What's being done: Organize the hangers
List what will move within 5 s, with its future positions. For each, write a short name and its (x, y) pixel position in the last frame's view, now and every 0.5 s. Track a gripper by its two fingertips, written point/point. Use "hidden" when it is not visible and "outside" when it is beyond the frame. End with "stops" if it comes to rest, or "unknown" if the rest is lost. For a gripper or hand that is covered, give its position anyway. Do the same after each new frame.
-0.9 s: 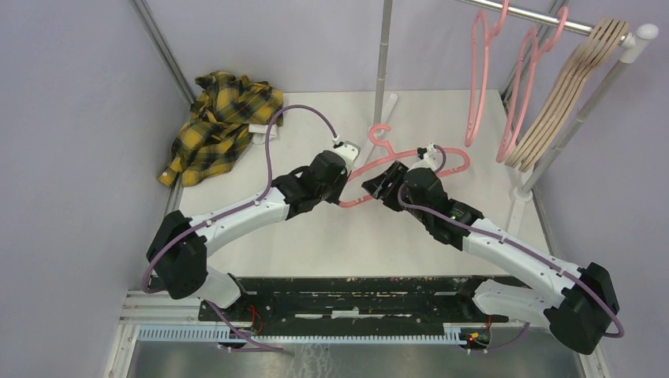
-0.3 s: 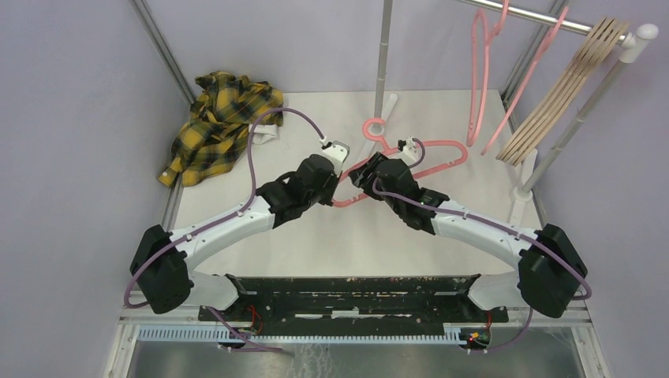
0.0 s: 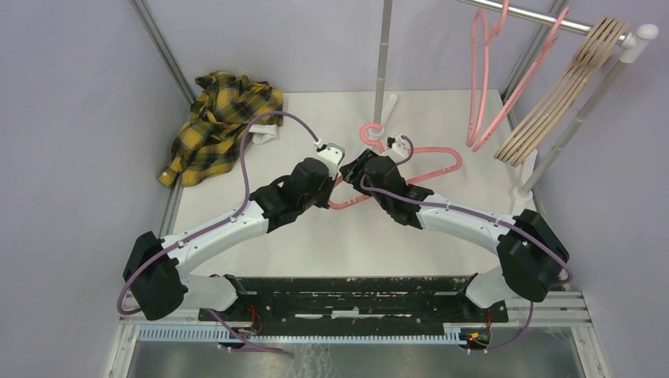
pink plastic hanger: (395, 171) (365, 164) (362, 169) (359, 171) (358, 171) (356, 170) (357, 168) (333, 133) (337, 84) (386, 62) (418, 48)
robot's left gripper: (329, 188)/(330, 188) (328, 185)/(328, 185) (317, 195)/(323, 197) (270, 191)/(291, 192) (270, 205)/(290, 206) (271, 209)/(291, 210) (272, 209)/(291, 210) (276, 207)/(295, 208) stops
robot's right gripper: (342, 169)/(354, 175) (334, 174)/(335, 175) (318, 166)/(326, 168) (311, 166)/(323, 169) (323, 171)/(337, 175) (324, 178)/(329, 180) (334, 189)/(334, 189) (303, 158)/(303, 158) (299, 109)/(299, 109) (341, 82)/(341, 82) (370, 53)/(370, 53)

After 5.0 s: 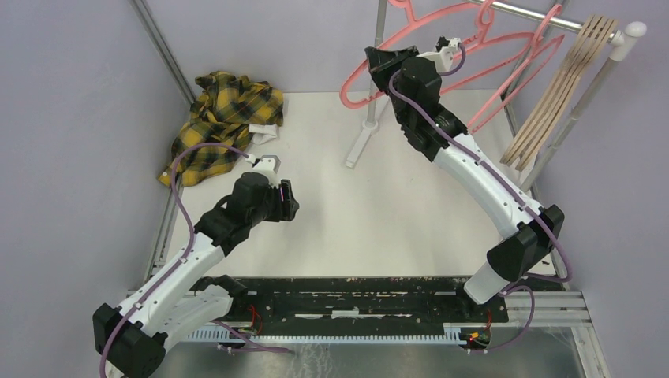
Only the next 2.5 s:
pink plastic hanger: (418, 48) (432, 48) (422, 44) (419, 49) (413, 47) (416, 55)
robot's right gripper: (371, 53)/(371, 53) (393, 50)/(393, 50) (396, 37)/(407, 63) (386, 74)/(410, 87) (365, 190)/(394, 181) (376, 202)/(404, 191)

